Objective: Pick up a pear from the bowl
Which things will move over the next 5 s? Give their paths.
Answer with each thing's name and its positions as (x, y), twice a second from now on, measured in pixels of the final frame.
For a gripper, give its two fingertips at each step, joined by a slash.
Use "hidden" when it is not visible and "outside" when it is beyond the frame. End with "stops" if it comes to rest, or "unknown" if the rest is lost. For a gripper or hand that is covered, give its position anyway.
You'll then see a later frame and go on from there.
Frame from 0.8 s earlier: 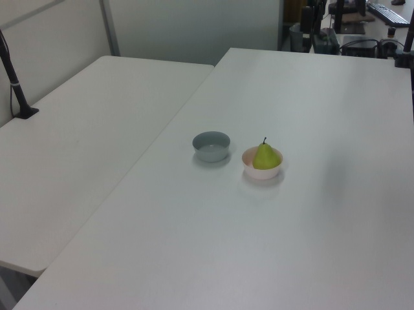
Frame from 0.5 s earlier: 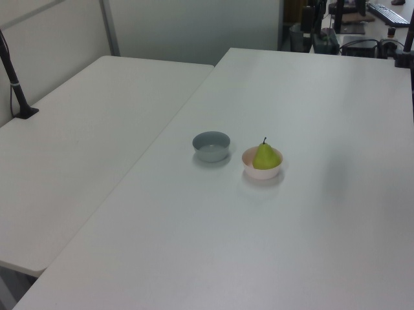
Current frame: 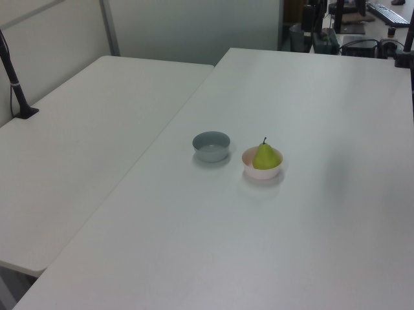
gripper: (317, 33)/(308, 45) (314, 36)/(306, 48) (303, 50)/(298, 63) (288, 72)/(285, 87) (282, 98)/(279, 114) (278, 120)/(275, 136) (273, 137)/(271, 155) (271, 144)/(270, 161) (270, 147)/(269, 164) (268, 151)/(267, 167) (267, 152)/(267, 166)

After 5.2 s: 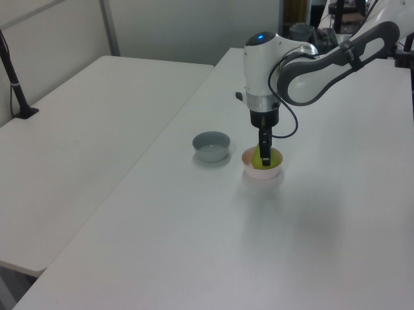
green pear: (265, 157) (267, 138) (271, 116) (280, 96) (286, 91) (282, 109) (279, 120) stops
gripper: (267, 151)/(266, 164) (269, 131)/(268, 144) (274, 108)/(272, 121) (283, 90)/(280, 101) (289, 85)/(285, 96) (284, 105)/(280, 116) (282, 114)/(278, 125) (281, 113)/(277, 127) (280, 98)/(275, 113) (293, 69)/(287, 84) (310, 43)/(303, 57)

